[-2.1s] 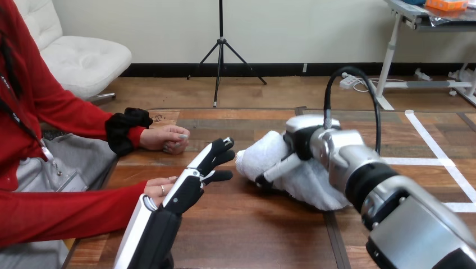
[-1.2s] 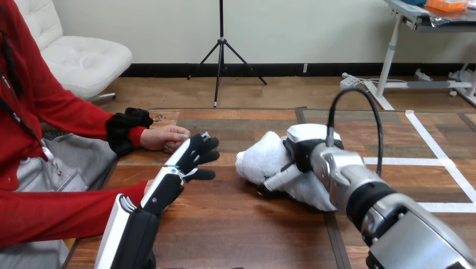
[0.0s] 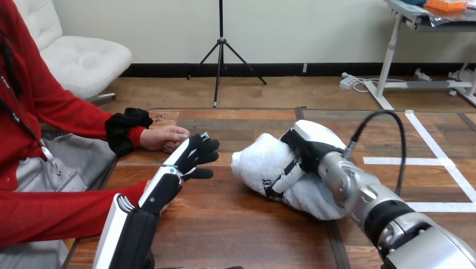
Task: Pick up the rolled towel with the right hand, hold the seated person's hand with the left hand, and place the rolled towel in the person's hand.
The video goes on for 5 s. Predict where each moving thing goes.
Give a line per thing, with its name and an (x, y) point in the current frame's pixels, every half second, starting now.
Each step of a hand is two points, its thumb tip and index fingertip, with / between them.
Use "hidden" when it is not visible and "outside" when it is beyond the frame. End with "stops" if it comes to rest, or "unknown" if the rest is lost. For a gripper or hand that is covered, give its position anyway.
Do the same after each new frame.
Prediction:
rolled white towel: (289, 177) (295, 172) (299, 167) (302, 165) (303, 166) (301, 167) (294, 168) (286, 169) (285, 166) (285, 164) (286, 162)
left robot hand: (242, 268)/(209, 134) (242, 268)/(207, 134) (236, 265)/(199, 131) (229, 261)/(191, 129) (222, 259)/(183, 129) (210, 256)/(173, 129) (191, 253)/(163, 138) (172, 251)/(154, 149) (157, 245)/(143, 147) (148, 242)/(136, 146) (141, 240)/(130, 147)
right robot hand: (266, 192)/(273, 147) (269, 182)/(278, 140) (269, 174)/(282, 133) (269, 168)/(286, 129) (269, 166)/(288, 128) (266, 167)/(287, 129) (259, 168)/(281, 130) (252, 170)/(274, 130) (252, 169)/(273, 127) (253, 167)/(274, 124) (255, 167)/(276, 122)

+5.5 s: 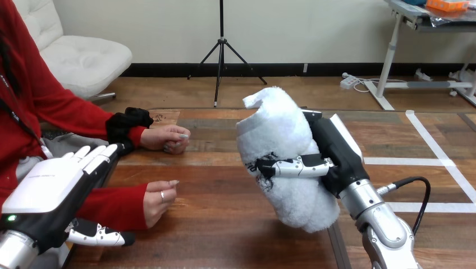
rolled white towel: (286, 161) (289, 158) (292, 155) (295, 152) (297, 149) (300, 148) (302, 146) (301, 146) (301, 146) (299, 146) (289, 163)
left robot hand: (135, 239)/(125, 147) (132, 242)/(125, 155) (129, 246)/(128, 170) (130, 250)/(133, 182) (127, 252)/(134, 186) (126, 249)/(134, 188) (121, 244)/(127, 192) (120, 243)/(120, 194) stops
right robot hand: (257, 166)/(278, 120) (261, 163)/(282, 117) (266, 161)/(286, 113) (271, 161)/(292, 110) (274, 160)/(296, 107) (277, 159)/(301, 104) (282, 160)/(306, 102) (282, 161)/(306, 101) (282, 161)/(306, 101) (280, 162)/(305, 102) (268, 174)/(292, 118)
human hand (with ring) on the left: (179, 182)/(176, 193) (177, 187)/(172, 190) (177, 186)/(172, 189) (177, 186)/(172, 190) (180, 188)/(173, 190) (185, 190)/(176, 194) (191, 198)/(181, 198) (191, 197)/(181, 197) (191, 196)/(181, 197) (189, 195)/(182, 198) (190, 202)/(184, 209)

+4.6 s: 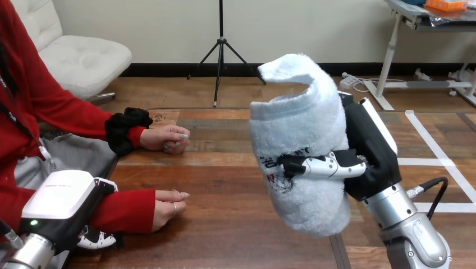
rolled white towel: (299, 146) (287, 167) (275, 187) (270, 189) (264, 188) (259, 186) (253, 184) (244, 183) (235, 184) (230, 183) (229, 181)
left robot hand: (122, 239)/(118, 193) (124, 242)/(119, 195) (126, 245)/(121, 198) (128, 249)/(123, 199) (131, 250)/(125, 199) (136, 246)/(130, 198) (142, 242)/(135, 192) (152, 230)/(142, 178) (164, 210)/(151, 156) (170, 197)/(157, 140) (174, 191)/(162, 130)
right robot hand: (280, 163)/(305, 102) (265, 177)/(289, 122) (250, 192)/(272, 141) (240, 191)/(262, 144) (231, 190)/(253, 145) (226, 189)/(247, 143) (219, 188)/(239, 143) (209, 190)/(229, 141) (204, 198)/(219, 143) (195, 199)/(214, 141) (188, 196)/(212, 139)
human hand (with ring) on the left: (189, 195)/(182, 198) (190, 204)/(185, 211) (192, 213)/(187, 224) (192, 217)/(188, 227) (193, 217)/(192, 227) (195, 213)/(201, 221) (197, 203)/(210, 218) (195, 179)/(217, 199) (182, 144)/(215, 165) (179, 122)/(215, 139) (181, 112)/(213, 123)

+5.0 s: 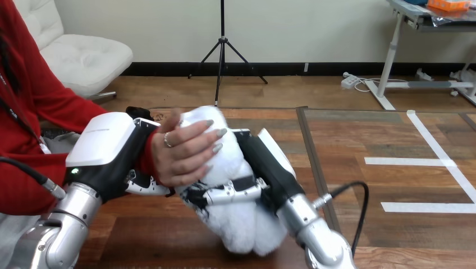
rolled white towel: (229, 181) (231, 193) (233, 196) (234, 191) (237, 188) (238, 188) (237, 188) (237, 187) (238, 185) (241, 181) (245, 177)
left robot hand: (174, 191)/(161, 130) (178, 194)/(169, 134) (180, 195)/(173, 135) (181, 193)/(174, 132) (183, 189)/(178, 128) (185, 185)/(183, 122) (186, 186)/(187, 115) (187, 190)/(187, 109) (188, 192)/(186, 105) (194, 194)/(183, 101) (200, 194)/(181, 97)
right robot hand: (187, 195)/(212, 138) (194, 210)/(220, 153) (196, 213)/(223, 155) (195, 208)/(224, 149) (196, 203)/(226, 142) (197, 199)/(227, 140) (198, 199)/(227, 141) (199, 197)/(227, 140) (201, 193)/(227, 137) (205, 188)/(230, 133) (210, 183)/(233, 129)
human hand (with ring) on the left: (179, 111)/(213, 122) (206, 124)/(217, 134) (212, 124)/(220, 136) (208, 119)/(220, 130) (204, 124)/(220, 120) (203, 124)/(218, 119) (203, 125)/(217, 118) (202, 124)/(216, 117) (202, 122)/(215, 116) (204, 118)/(216, 112) (205, 114)/(218, 109)

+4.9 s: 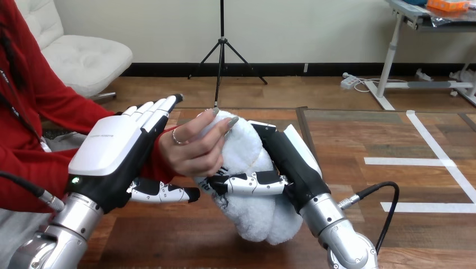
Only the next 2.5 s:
rolled white towel: (245, 177) (249, 178) (254, 178) (257, 179) (258, 181) (260, 183)
left robot hand: (199, 194)/(181, 97) (203, 197)/(181, 96) (201, 203)/(178, 103) (204, 208)/(180, 106) (210, 206)/(183, 99) (216, 205)/(187, 92)
right robot hand: (209, 183)/(233, 129) (213, 182)/(237, 130) (219, 180)/(244, 130) (225, 177)/(248, 131) (239, 169)/(255, 131) (254, 161)/(262, 131)

